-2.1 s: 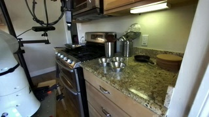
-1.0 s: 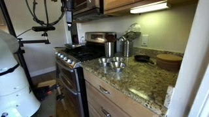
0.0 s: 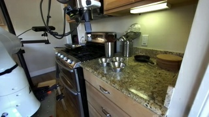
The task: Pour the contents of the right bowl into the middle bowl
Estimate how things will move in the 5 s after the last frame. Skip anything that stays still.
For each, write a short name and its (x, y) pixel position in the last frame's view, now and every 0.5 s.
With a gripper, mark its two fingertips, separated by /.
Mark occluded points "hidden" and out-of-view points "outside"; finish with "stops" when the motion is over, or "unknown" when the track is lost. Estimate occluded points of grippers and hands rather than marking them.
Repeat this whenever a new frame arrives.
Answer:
gripper: (90, 41)/(90, 39) (104, 54)/(103, 51) (114, 62)/(112, 58) (120, 64)/(118, 59) (118, 69)/(116, 64) (119, 72)/(117, 66) (120, 72)/(118, 67) (122, 72)/(121, 66) (122, 73)/(120, 67) (121, 74)/(120, 70) (121, 72)/(121, 71)

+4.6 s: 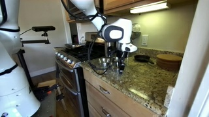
gripper: (121, 74)/(120, 71) (122, 72)/(121, 71) (122, 72)/(121, 71) (121, 63)/(121, 62) (119, 60)/(118, 59) (119, 63)/(116, 60) (119, 66)/(117, 62) (119, 69)/(117, 64) (121, 73)/(119, 67) (120, 75)/(119, 69) (121, 75)/(120, 71)

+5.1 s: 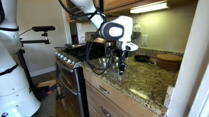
small stainless steel bowl: (119, 67) (119, 68) (120, 68) (121, 68) (122, 66) (122, 64) (121, 60) (119, 57) (118, 55) stops
gripper: (121, 75)/(120, 71) (121, 74)/(121, 72) (122, 72)/(122, 71) (123, 70)/(123, 70) (123, 70)/(123, 69) (126, 65)/(125, 64) (125, 61)/(124, 60) (122, 57)/(122, 57) (122, 54)/(121, 54) (123, 53)/(122, 53) (124, 53)/(124, 53)

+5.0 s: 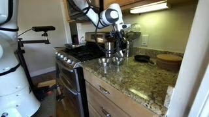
gripper: (124, 53)/(124, 53) (125, 51)/(125, 51) (124, 52)/(124, 52) (124, 52)/(124, 52) (124, 51)/(123, 51) (123, 49)/(122, 50) (123, 48)/(123, 49) (123, 50)/(123, 50) (124, 48)/(124, 49) (124, 47)/(123, 48) (122, 47)/(122, 48)

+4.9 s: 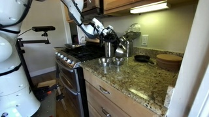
small stainless steel bowl: (120, 52) (120, 52) (120, 52) (120, 52) (121, 54) (123, 57) (124, 62) (122, 67) (122, 69) stops
gripper: (123, 47)/(122, 48) (122, 47)/(121, 48) (121, 47)/(121, 47) (120, 47)/(120, 47) (123, 48)/(123, 49) (126, 50)/(126, 51) (124, 59)/(124, 59) (121, 68)/(121, 67) (120, 69)/(120, 69) (118, 70)/(120, 68) (117, 70)/(120, 66)

